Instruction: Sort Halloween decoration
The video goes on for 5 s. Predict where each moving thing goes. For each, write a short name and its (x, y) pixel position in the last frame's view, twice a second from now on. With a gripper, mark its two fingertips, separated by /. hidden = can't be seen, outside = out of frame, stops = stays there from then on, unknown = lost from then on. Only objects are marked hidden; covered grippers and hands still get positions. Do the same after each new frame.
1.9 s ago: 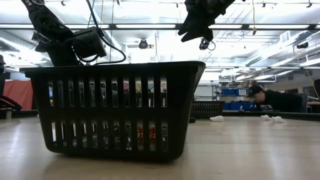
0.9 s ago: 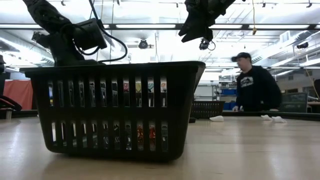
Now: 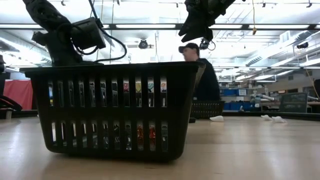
robot's left gripper: (83, 115)/(87, 113) (78, 122)/(80, 123) (77, 123)/(78, 123) (77, 119)/(79, 118) (79, 118)/(81, 117) (81, 117)/(83, 117) (84, 116)/(86, 115) (93, 109)/(94, 108) (119, 84)/(120, 83) (110, 94)/(109, 93) (114, 110)/(113, 111)

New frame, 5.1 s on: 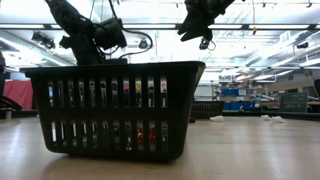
robot's left gripper: (114, 112)/(113, 113) (109, 117)/(108, 118) (100, 105)/(96, 106) (103, 115)/(99, 116) (100, 117)/(96, 119) (99, 119)/(96, 119) (105, 111)/(103, 111) (105, 112)/(104, 112) (112, 110)/(108, 111) (109, 122)/(107, 123) (107, 122)/(106, 123)

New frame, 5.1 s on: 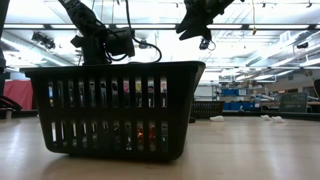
robot's left gripper: (106, 120)/(105, 121) (105, 112)/(104, 112) (106, 113)/(104, 113) (103, 118)/(100, 119) (105, 124)/(103, 124) (106, 122)/(105, 122) (107, 109)/(106, 108) (97, 88)/(97, 86) (105, 105)/(106, 105) (115, 116)/(116, 117) (125, 110)/(125, 111)
robot's right gripper: (176, 33)/(179, 39) (177, 33)/(179, 40) (177, 33)/(179, 40) (177, 33)/(179, 40) (176, 33)/(179, 40) (176, 33)/(179, 40) (176, 32)/(179, 39) (157, 53)/(159, 60) (150, 99)/(154, 103) (148, 114)/(151, 115) (150, 118)/(151, 118)

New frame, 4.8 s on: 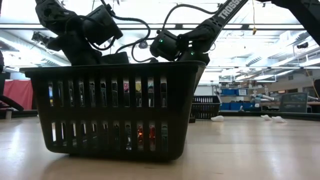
robot's left gripper: (122, 112)/(123, 113) (125, 110)/(125, 110) (127, 116)/(127, 118) (132, 118)/(133, 120) (132, 119)/(132, 120) (136, 119)/(136, 120) (138, 117)/(138, 118) (139, 116)/(139, 117) (141, 115)/(140, 115) (142, 112)/(142, 112) (141, 106)/(140, 106)
robot's right gripper: (148, 120)/(150, 120) (152, 113)/(151, 114) (146, 116)/(146, 116) (144, 117)/(144, 117) (146, 121)/(146, 121) (142, 118)/(142, 118) (143, 119)/(142, 119) (142, 119)/(142, 119) (145, 118)/(145, 119) (145, 114)/(146, 115) (144, 103)/(145, 104)

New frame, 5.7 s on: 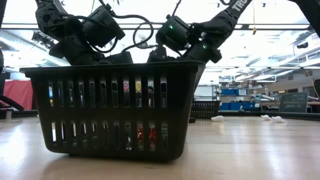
black slotted basket with decorations: (113, 111) (113, 111) (113, 111) (113, 111) (113, 111) (113, 111) (117, 111) (124, 111) (127, 111) stops
translucent orange pumpkin decoration: hidden hidden hidden hidden hidden (134, 49) (135, 107) (144, 128) (140, 131) (137, 132) (137, 132)
robot's left gripper: (130, 117)/(129, 117) (115, 120)/(113, 119) (112, 117)/(111, 115) (112, 117)/(110, 116) (103, 108)/(98, 107) (103, 97)/(96, 97) (103, 96)/(96, 96) (106, 94)/(99, 94) (100, 75)/(95, 71) (92, 98)/(86, 96) (92, 121)/(87, 121)
robot's right gripper: (145, 114)/(145, 114) (143, 121)/(143, 120) (144, 125)/(144, 124) (141, 116)/(141, 116) (146, 90)/(145, 92) (135, 32)/(132, 41) (130, 99)/(131, 101) (129, 93)/(129, 97) (141, 58)/(143, 65) (162, 56)/(164, 60) (159, 54)/(161, 59)

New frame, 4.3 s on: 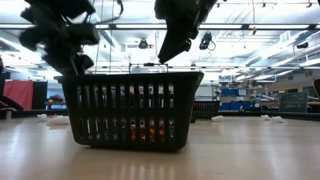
robot's left gripper: (85, 88)/(78, 85) (94, 114)/(90, 114) (91, 121)/(86, 121) (93, 119)/(90, 118) (99, 113)/(96, 111) (100, 111)/(96, 109) (103, 113)/(95, 114) (99, 128)/(94, 129) (101, 120)/(98, 119) (109, 109)/(106, 107) (104, 114)/(95, 114)
robot's right gripper: (160, 58)/(161, 62) (160, 55)/(162, 60) (158, 53)/(160, 58) (158, 52)/(160, 58) (165, 49)/(168, 53) (169, 53)/(171, 58) (165, 50)/(168, 56) (164, 47)/(167, 53) (165, 48)/(168, 54) (166, 46)/(169, 52) (165, 44)/(168, 51)

